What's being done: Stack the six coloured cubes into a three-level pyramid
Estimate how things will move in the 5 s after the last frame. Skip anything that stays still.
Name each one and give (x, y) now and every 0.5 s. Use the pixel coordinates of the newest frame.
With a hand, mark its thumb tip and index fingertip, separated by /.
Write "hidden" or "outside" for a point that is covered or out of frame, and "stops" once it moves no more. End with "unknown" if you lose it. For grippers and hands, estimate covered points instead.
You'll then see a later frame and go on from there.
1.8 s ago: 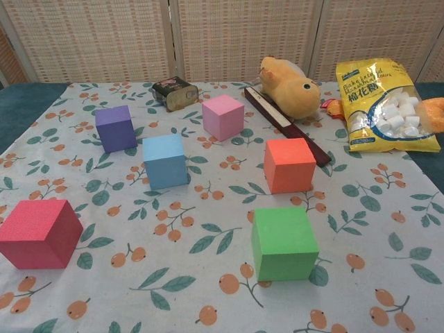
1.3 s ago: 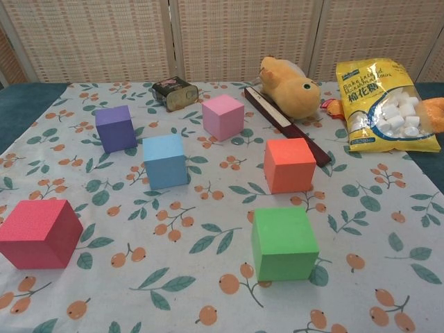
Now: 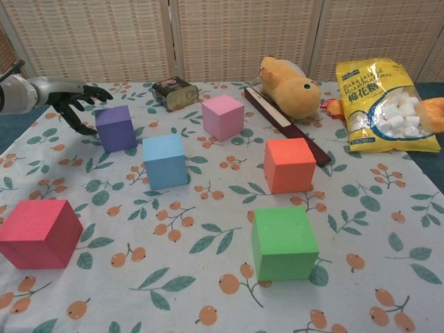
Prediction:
purple cube: (116, 129) (117, 128) (101, 126) (92, 142) (110, 158) (124, 157) (127, 158) stops
left robot hand: (96, 133)/(112, 98) (105, 130)/(117, 108) (88, 130)/(105, 104) (76, 149)/(101, 118) (94, 166)/(120, 134) (109, 164)/(134, 132) (114, 163)/(138, 133) (115, 164)/(139, 135) stops

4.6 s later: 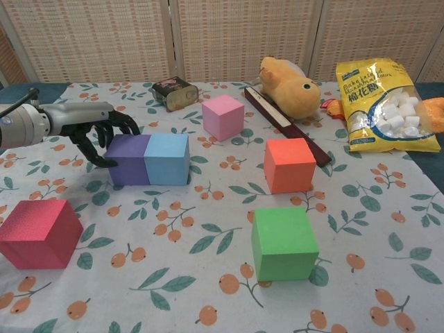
orange cube: (289, 165) (289, 165) (289, 165) (289, 165) (289, 165) (289, 165) (283, 158) (256, 149) (228, 150) (215, 156) (210, 157)
left robot hand: (117, 164)/(139, 135) (116, 167)/(140, 135) (96, 155)/(127, 111) (28, 138)/(57, 98) (0, 133)/(28, 96) (3, 135)/(32, 98) (4, 133)/(33, 94) (3, 130)/(31, 89) (1, 130)/(31, 89) (0, 131)/(32, 91) (0, 133)/(31, 94)
right robot hand: outside outside outside (364, 149)/(327, 81) (330, 160)/(298, 107) (307, 174)/(282, 133) (298, 172)/(280, 132) (270, 162)/(256, 122) (240, 162)/(229, 124) (226, 166)/(217, 130) (222, 168)/(213, 132)

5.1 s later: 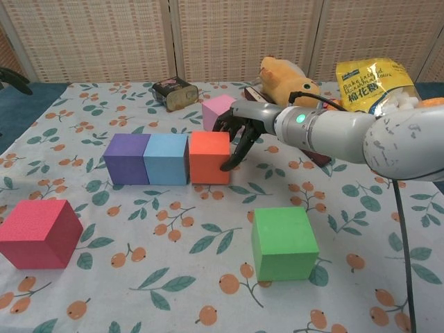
left robot hand: (0, 133)/(31, 94) (1, 135)/(31, 95) (3, 136)/(33, 96) (5, 136)/(34, 96) (5, 136)/(35, 96) (5, 136)/(35, 96) (6, 137)/(37, 98) (7, 138)/(39, 98) (8, 135)/(40, 95) (2, 135)/(35, 94) (0, 135)/(31, 94)
right robot hand: (221, 169)/(212, 133) (219, 171)/(211, 134) (216, 171)/(209, 135) (215, 171)/(208, 135) (213, 171)/(206, 134) (212, 172)/(200, 131) (214, 170)/(201, 121) (216, 168)/(202, 118) (239, 150)/(224, 101) (231, 151)/(217, 101) (222, 153)/(209, 102)

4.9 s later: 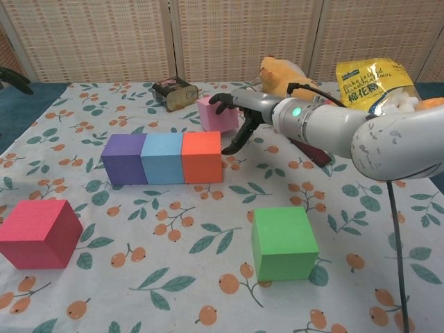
red cube: (40, 234) (40, 234) (40, 234) (40, 234) (40, 234) (41, 233) (43, 203) (73, 128) (126, 110) (132, 119) (132, 126)
left robot hand: (0, 135)/(32, 94) (0, 137)/(28, 96) (0, 161)/(21, 123) (0, 197)/(39, 142) (6, 231)/(59, 169) (14, 253)/(73, 193) (26, 214)/(66, 169) (58, 136)/(90, 95) (114, 113)/(142, 81) (122, 121)/(148, 91) (123, 127)/(149, 98)
right robot hand: (222, 153)/(210, 103) (221, 153)/(208, 102) (270, 127)/(255, 69) (343, 106)/(329, 41) (363, 106)/(349, 41) (369, 110)/(355, 46) (387, 108)/(374, 42) (424, 94)/(412, 22) (441, 95)/(428, 20) (442, 99)/(430, 24) (442, 101)/(431, 28)

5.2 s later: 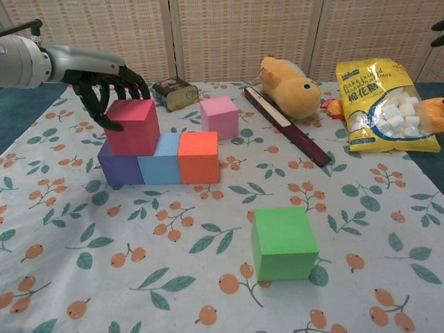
left robot hand: (123, 128)/(149, 100) (122, 128)/(148, 100) (121, 128)/(146, 100) (122, 129)/(147, 100) (124, 128)/(149, 99) (127, 128)/(151, 99) (128, 130)/(151, 100) (128, 129)/(155, 100) (126, 132)/(158, 97) (103, 111)/(133, 74) (54, 93)/(79, 53)
right robot hand: (443, 101)/(432, 28) (443, 102)/(434, 28) (443, 102)/(436, 28) (443, 103)/(437, 28) (443, 103)/(439, 28) (443, 103)/(441, 28) (443, 103)/(440, 28) (443, 103)/(442, 28) outside outside outside

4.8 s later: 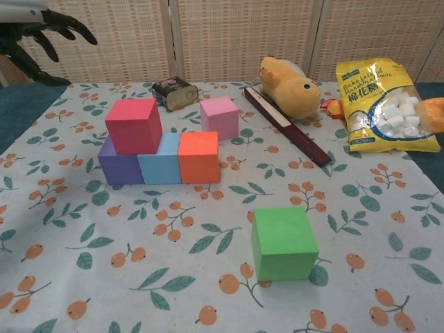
pink cube: (219, 119) (219, 119) (219, 119) (219, 119) (219, 119) (219, 119) (226, 118) (241, 122) (241, 132) (236, 136) (236, 136)
left robot hand: (70, 83)/(96, 44) (31, 106)/(52, 67) (0, 125)/(17, 85) outside outside outside outside outside outside outside outside
right robot hand: outside outside (300, 95)/(270, 45) (253, 104)/(229, 63) (232, 123)/(208, 86) (230, 127)/(205, 89) (245, 129)/(216, 89) (278, 132)/(242, 90) (284, 129)/(247, 85) (262, 132)/(227, 91) (252, 141)/(225, 111)

